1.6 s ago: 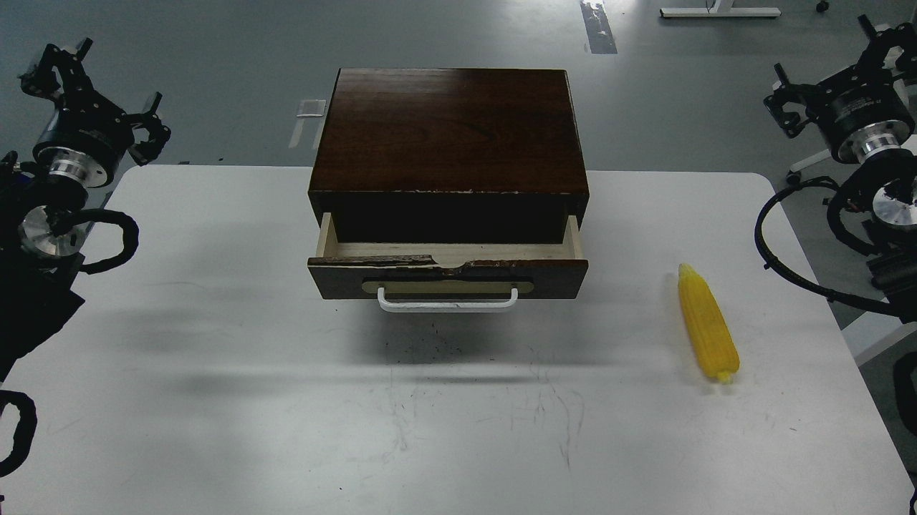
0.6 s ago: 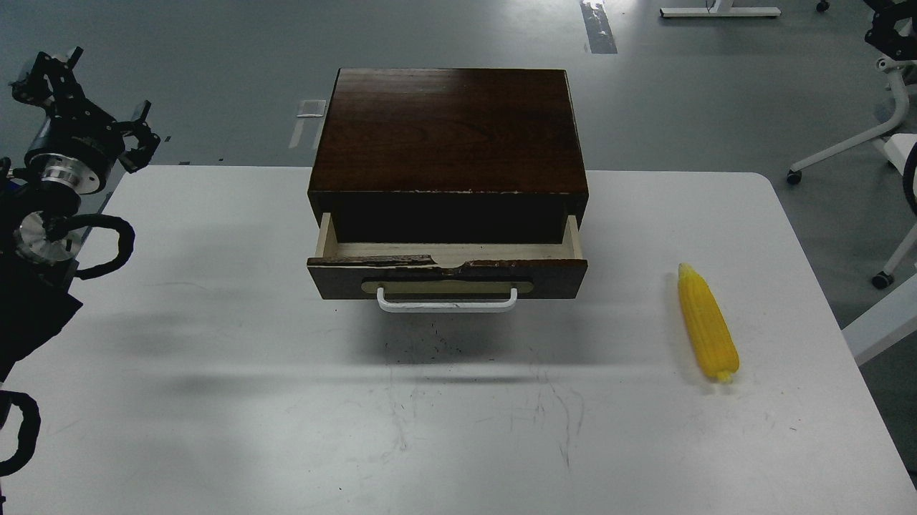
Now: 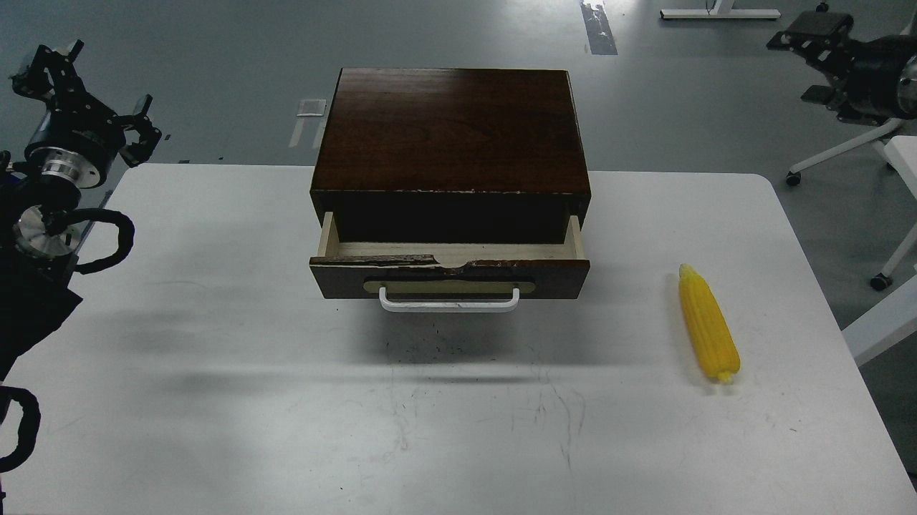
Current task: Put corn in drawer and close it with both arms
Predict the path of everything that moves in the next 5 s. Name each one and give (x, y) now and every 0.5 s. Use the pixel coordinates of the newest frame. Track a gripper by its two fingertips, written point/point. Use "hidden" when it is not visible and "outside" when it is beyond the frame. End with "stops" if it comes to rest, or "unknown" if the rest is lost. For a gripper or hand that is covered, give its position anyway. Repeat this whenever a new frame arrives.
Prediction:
yellow corn cob: (708, 323) (708, 323) (708, 323) (711, 323) (709, 288) (670, 140) (541, 93) (460, 181) (463, 214) (453, 230) (449, 236)
robot's left gripper: (63, 36)/(132, 85) (57, 42)/(127, 90) (46, 41)/(117, 89) (33, 37)/(107, 85) (22, 34)/(98, 82) (25, 38)/(99, 87) (44, 40)/(113, 91) (45, 41)/(114, 91) (32, 36)/(104, 87) (30, 33)/(103, 83) outside/(123, 25)
robot's right gripper: (789, 31)/(818, 83) (721, 228)/(775, 239) (707, 300)/(754, 305) (707, 311)/(732, 313) (706, 300)/(720, 302) (694, 105)/(705, 105) (537, 91)/(546, 83) (467, 198)/(469, 183) (472, 235)/(472, 185) (470, 242)/(472, 178) (466, 23)/(519, 22)

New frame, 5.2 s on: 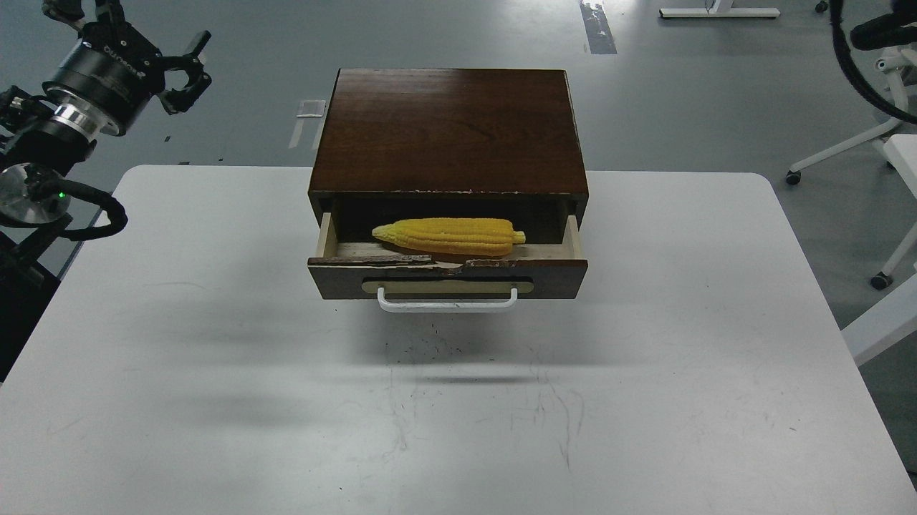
yellow corn cob: (449, 236) (449, 236) (449, 236) (449, 236) (449, 236) (449, 236) (449, 236) (449, 236) (448, 232) (446, 221) (446, 210)
wooden drawer with white handle: (449, 262) (449, 262) (449, 262) (449, 262) (449, 262) (449, 262) (449, 262) (449, 262) (448, 257) (447, 246) (448, 234)
robot's left gripper: outside/(190, 19) outside/(291, 50) (424, 118)/(415, 129) (492, 255)/(486, 250) (522, 330)/(522, 330) (478, 347)/(478, 347) (477, 336)/(477, 336) (466, 318)/(466, 318) (456, 312)/(456, 312) (444, 293)/(444, 293) (433, 276)/(433, 276)
robot's right gripper: outside outside outside/(853, 8) outside/(895, 65) outside/(878, 103) outside/(880, 109) outside/(875, 114) outside/(889, 114) outside/(892, 116) outside/(894, 116) outside/(900, 115)

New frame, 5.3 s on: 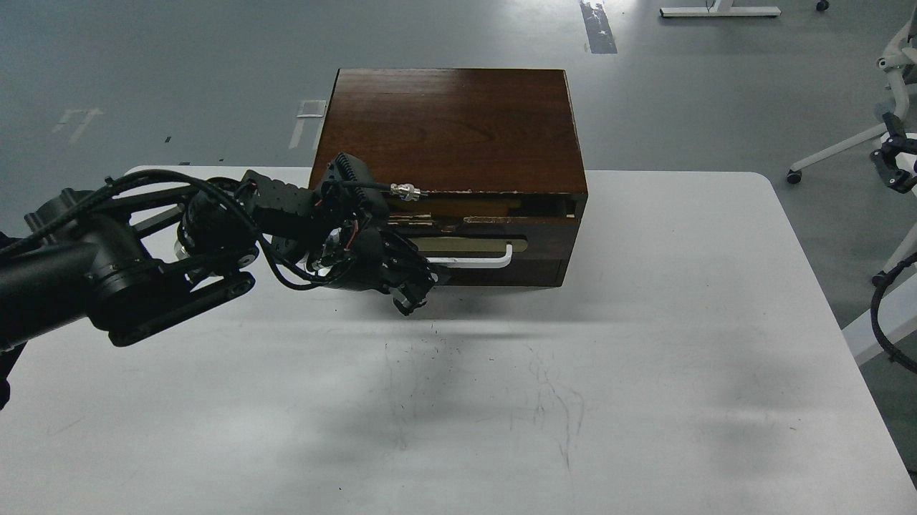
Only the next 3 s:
robot's left gripper: (437, 276)/(437, 276) (425, 258)/(425, 258) (432, 256)/(432, 256) (445, 262)/(445, 262) (488, 228)/(487, 228) outside outside/(95, 14)
robot's right gripper: outside/(901, 116) outside/(900, 116) outside/(900, 116) outside/(900, 117) outside outside outside/(890, 96)

